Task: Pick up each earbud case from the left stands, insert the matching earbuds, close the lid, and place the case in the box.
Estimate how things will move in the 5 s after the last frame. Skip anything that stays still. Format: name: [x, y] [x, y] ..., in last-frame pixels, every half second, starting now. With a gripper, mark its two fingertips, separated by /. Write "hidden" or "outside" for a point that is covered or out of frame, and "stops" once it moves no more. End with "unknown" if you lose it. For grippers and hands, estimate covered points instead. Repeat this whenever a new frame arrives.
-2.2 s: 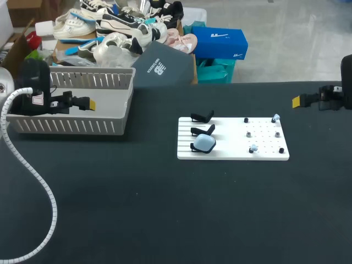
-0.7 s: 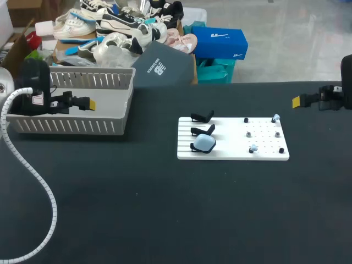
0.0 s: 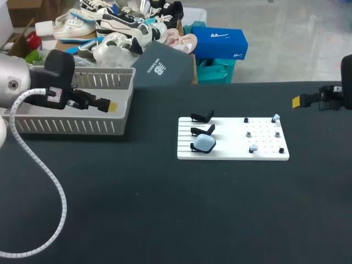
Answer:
robot's left gripper: [94, 100]/[115, 108] [133, 104]/[143, 123] [154, 111]/[159, 135] [170, 120]/[172, 145] [183, 127]/[187, 151] [190, 130]/[194, 154] [195, 132]/[199, 156] [199, 135]/[201, 157] [200, 140]/[202, 150] stops

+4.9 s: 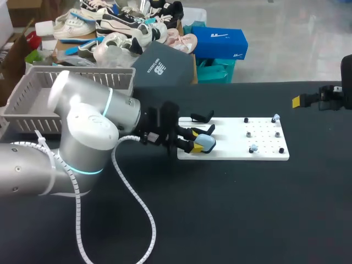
light blue earbud case: [204, 142] [204, 142] [203, 128] [205, 113] [221, 107] [227, 109] [226, 114] stops
robot's left gripper: [201, 141]/[202, 149] [201, 142]/[202, 148] [199, 131]/[200, 137] [201, 114]/[203, 120] [218, 106]/[221, 113] [222, 110]/[226, 116] [221, 116]/[224, 122] [222, 121]/[225, 128] [222, 116]/[224, 122] [223, 116]/[226, 122] [224, 122]/[226, 128]
robot's right gripper: [295, 105]/[319, 107] [295, 105]/[319, 107] [295, 105]/[319, 107] [279, 106]/[303, 103] [245, 127]/[267, 120] [236, 124]/[257, 117] [236, 120]/[256, 114] [237, 118]/[257, 111] stops

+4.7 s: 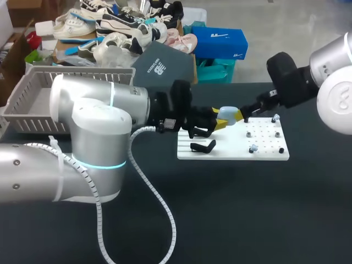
robot's left gripper: [224, 117]/[226, 123] [223, 124]/[225, 131] [223, 118]/[224, 126] stops
robot's right gripper: [237, 117]/[257, 110] [239, 115]/[259, 107] [250, 123]/[273, 117] [265, 131]/[290, 126] [273, 126]/[300, 116] [271, 121]/[298, 110] [271, 138]/[294, 122] [274, 131]/[296, 115] [271, 127]/[291, 111] [274, 121]/[284, 114] [274, 122]/[284, 115]

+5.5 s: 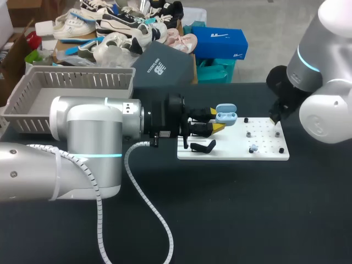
light blue earbud: hidden hidden hidden hidden hidden hidden hidden hidden [266, 119] [256, 118] [244, 116]
robot's right gripper: [274, 122]/[282, 116] [275, 121]/[281, 117] [276, 120]/[280, 118] [277, 119]/[280, 117] [279, 118]/[283, 116] [280, 119]/[284, 117] [284, 130]/[289, 129] [284, 139]/[290, 140] [266, 126]/[273, 127] [251, 118]/[257, 120] [242, 120]/[248, 122]

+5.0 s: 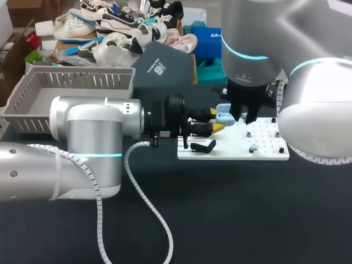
light blue earbud: [244, 116] [238, 112] [233, 109] [233, 110] [232, 110] [231, 111] [231, 113] hidden hidden [231, 116] [231, 116]
robot's right gripper: [242, 120]/[248, 122] [235, 114]/[241, 116] [231, 114]/[237, 115] [231, 114]/[237, 116] [231, 115]/[237, 117] [230, 116]/[235, 118] [228, 116]/[236, 118] [221, 116]/[233, 119] [238, 141]/[251, 143] [249, 156]/[261, 158] [254, 160]/[265, 163]

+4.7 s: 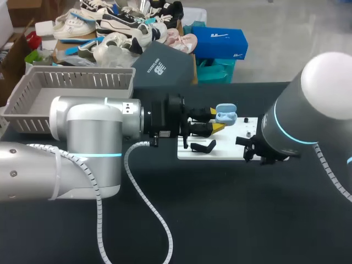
robot's right gripper: [250, 159]/[261, 161] [255, 158]/[266, 162] [255, 154]/[265, 157] [251, 149]/[261, 153] [251, 149]/[261, 153] [251, 148]/[260, 152] [251, 150]/[259, 153] [253, 150]/[258, 152] [253, 148]/[258, 150] [258, 159]/[263, 160] [254, 166]/[260, 166]

